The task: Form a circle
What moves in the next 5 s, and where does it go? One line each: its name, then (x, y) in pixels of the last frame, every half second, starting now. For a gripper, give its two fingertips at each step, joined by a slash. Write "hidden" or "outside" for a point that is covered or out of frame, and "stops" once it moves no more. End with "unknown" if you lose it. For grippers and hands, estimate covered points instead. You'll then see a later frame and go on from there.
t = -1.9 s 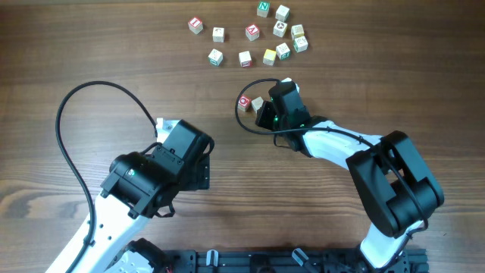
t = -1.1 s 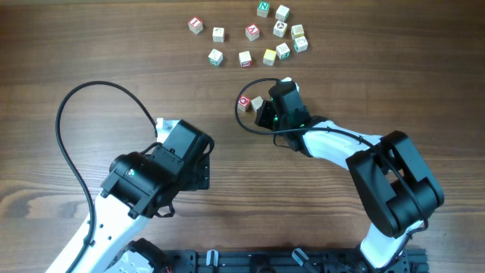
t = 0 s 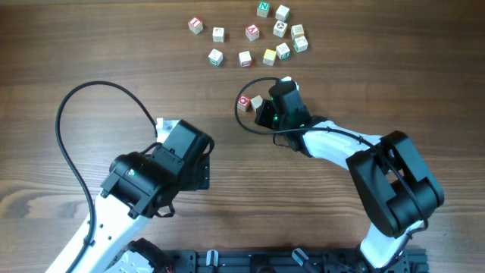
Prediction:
yellow and blue letter block: (269, 57) (269, 57) (269, 57) (269, 57) hidden hidden hidden (286, 105) hidden hidden hidden
right gripper: (261, 107)/(264, 108) (261, 107)/(264, 109) (266, 111)/(269, 112) (267, 103)/(272, 105) (264, 79)/(275, 81) (261, 55)/(278, 57) (264, 59)/(277, 59) (273, 85)/(287, 86) (271, 106)/(285, 107) (258, 113)/(271, 114) (245, 121)/(258, 121)

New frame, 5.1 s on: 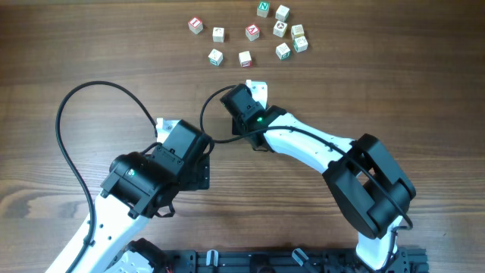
yellow and blue letter block: hidden hidden hidden (252, 205) (252, 205) (252, 205) (252, 199) (248, 168) (244, 151) hidden hidden
right gripper: (242, 122)/(255, 123) (244, 124)/(257, 125) (244, 126)/(257, 127) (239, 137)/(265, 141) (232, 166)/(273, 181) (240, 191)/(266, 210) (247, 192)/(262, 204) (245, 161)/(256, 170) (240, 145)/(252, 151) (238, 145)/(251, 150) (240, 138)/(252, 141)

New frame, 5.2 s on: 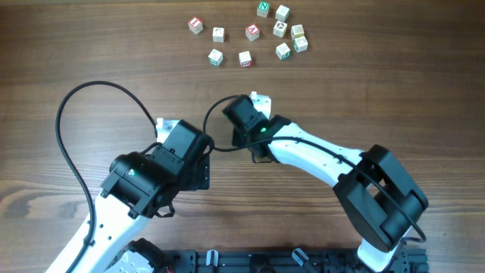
right gripper: (240, 133)/(253, 136) (241, 130)/(255, 133) (242, 127)/(256, 129) (242, 124)/(255, 127) (241, 124)/(254, 127) (244, 118)/(257, 121) stops

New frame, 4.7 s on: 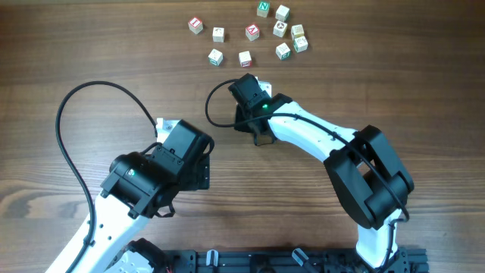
right gripper: (243, 117)/(257, 118) (243, 117)/(257, 118) (243, 117)/(257, 118) (243, 116)/(257, 118) (243, 115)/(257, 118) (243, 115)/(257, 117) (243, 114)/(257, 117) (243, 113)/(257, 115) (242, 107)/(256, 109) (241, 103)/(249, 105) (240, 103)/(244, 105)

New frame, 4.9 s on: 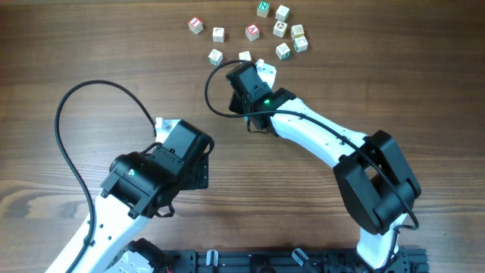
right gripper: (241, 103)/(246, 105) (236, 104)/(239, 105) (235, 105)/(239, 106) (236, 105)/(240, 106) (237, 106)/(241, 107) (238, 106)/(242, 107) (238, 106)/(242, 107) (238, 106)/(242, 107) (238, 106)/(242, 107) (238, 104)/(242, 105) (258, 99)/(261, 100)

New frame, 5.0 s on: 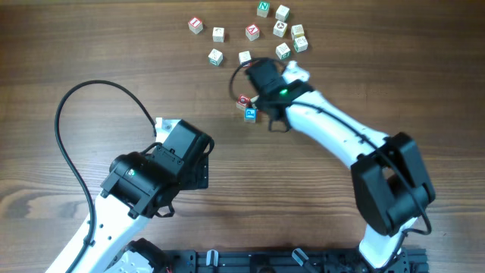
left gripper: (161, 170)/(199, 171) (161, 170)/(199, 171) (161, 170)/(199, 171) (161, 170)/(199, 171) (161, 170)/(199, 171) (161, 170)/(199, 171) (161, 170)/(199, 171) (161, 170)/(199, 171) (160, 170)/(198, 171) (151, 160)/(190, 159) (134, 146)/(174, 141)
right gripper: (258, 99)/(261, 100) (311, 90)/(313, 93) (304, 89)/(306, 93) (308, 83)/(310, 86) (345, 74)/(354, 73) (354, 80)/(380, 85) (368, 99)/(410, 109) (372, 130)/(410, 134) (365, 133)/(398, 140) stops

